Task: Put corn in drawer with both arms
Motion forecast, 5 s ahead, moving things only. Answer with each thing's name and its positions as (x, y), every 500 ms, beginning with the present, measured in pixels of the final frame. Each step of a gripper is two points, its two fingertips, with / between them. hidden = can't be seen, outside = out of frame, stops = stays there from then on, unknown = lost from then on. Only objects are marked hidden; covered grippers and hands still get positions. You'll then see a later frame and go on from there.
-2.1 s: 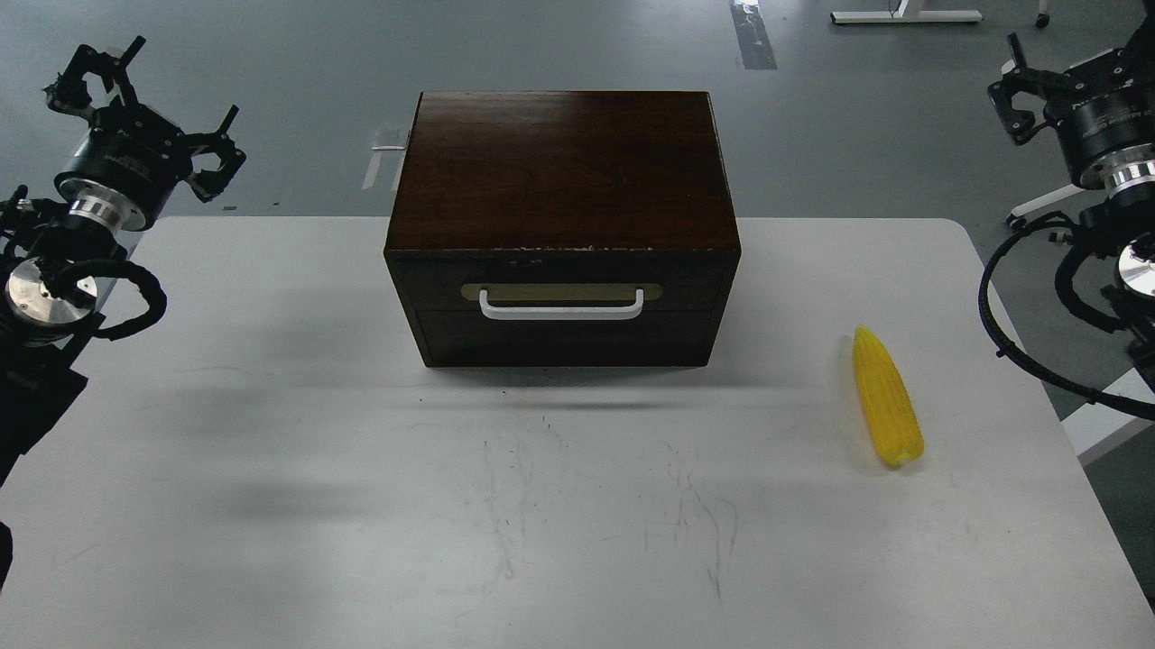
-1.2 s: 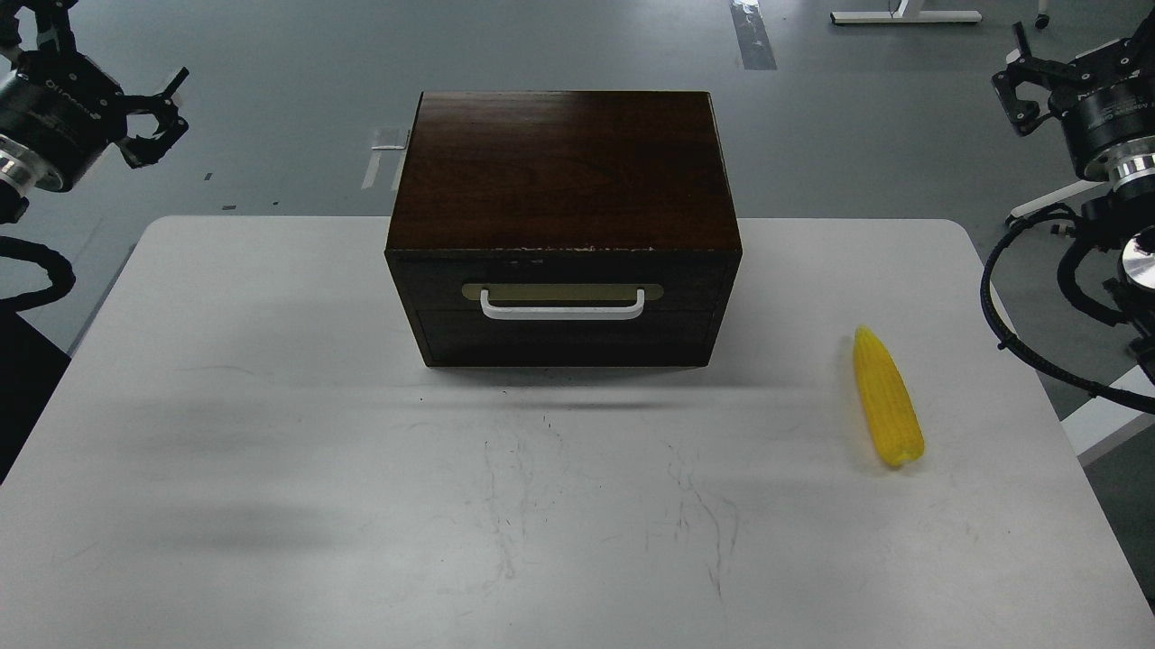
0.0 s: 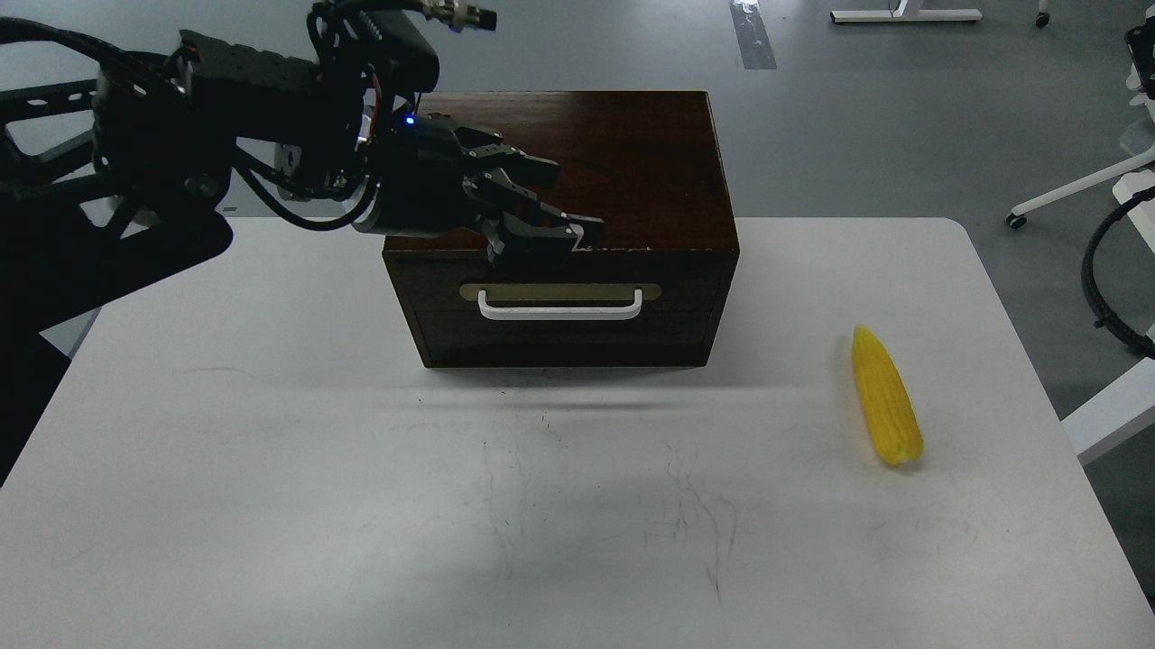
dark wooden drawer with white handle: (561, 290) (561, 290) (561, 290) (561, 290) (561, 290) (561, 292) (562, 295) (563, 300) (563, 306) (565, 312) (561, 317)
robot's left gripper: (600, 221)/(559, 166) (629, 345)/(610, 275) (575, 364)/(566, 296) (560, 354)/(551, 286) (553, 356)/(543, 288) (541, 366)/(533, 299) (548, 380)/(542, 308) (555, 398)/(551, 321) (557, 417)/(556, 338) (569, 437)/(568, 354) (577, 467)/(580, 381)

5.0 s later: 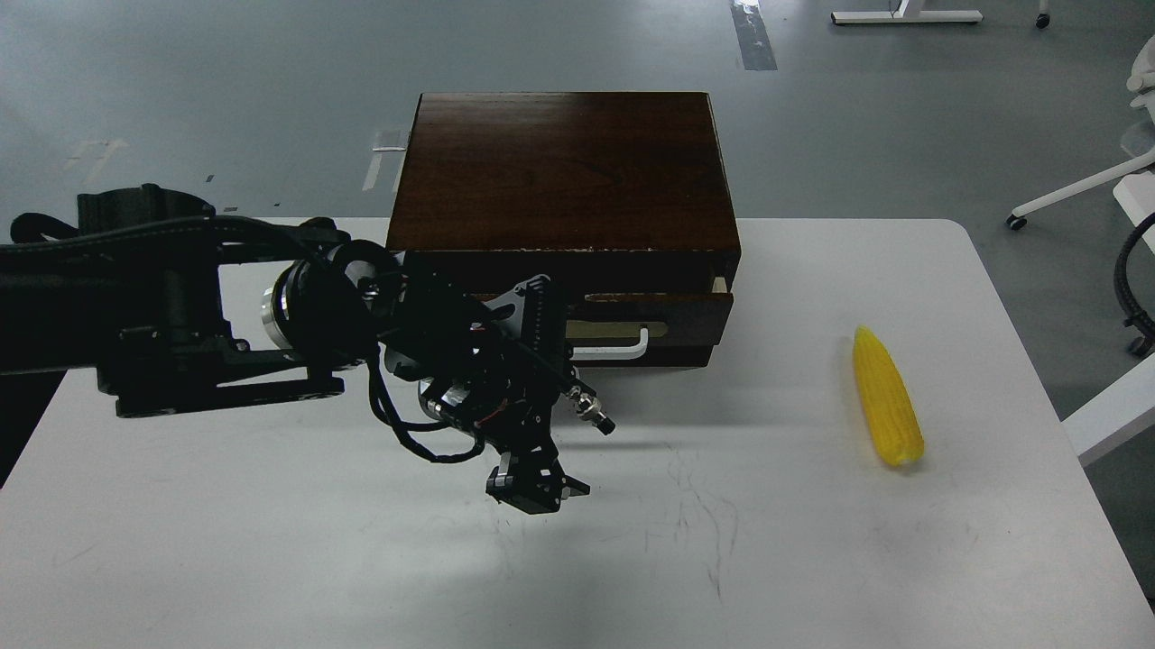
robot's left gripper: (577, 467)/(580, 381) (583, 424)/(584, 338) (573, 403)/(569, 320) (558, 401)/(552, 321) (578, 433)/(576, 351) (582, 449)/(583, 365) (587, 468)/(591, 381) (598, 457)/(603, 366) (676, 308)/(638, 230) outside outside
robot's right gripper: outside outside outside outside outside outside outside outside outside outside/(1105, 76) (897, 191)/(944, 224)

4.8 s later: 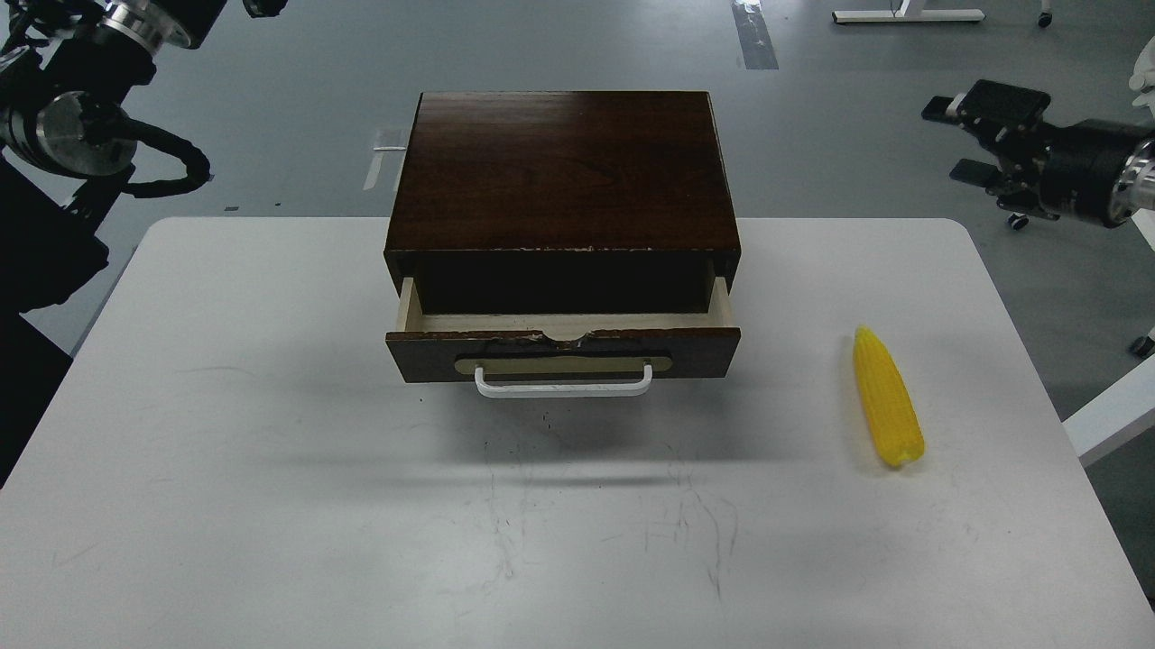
yellow corn cob: (888, 398) (888, 398) (888, 398) (864, 360) (742, 160) (614, 175) (586, 259) (590, 298) (584, 304) (580, 310) (577, 321)
robot's left gripper: outside outside outside/(250, 5) outside/(235, 16) outside/(233, 14) outside/(225, 11) outside/(208, 7) outside/(201, 12) outside/(198, 12) outside/(202, 12) outside/(219, 11)
robot's right gripper: (948, 85)/(970, 146) (872, 313)/(931, 324) (850, 349)/(896, 351) (869, 358)/(869, 358) (772, 96)/(772, 96) (506, 143)/(506, 143) (565, 258)/(565, 258) (567, 303)/(571, 244) (526, 244)/(553, 156) outside outside

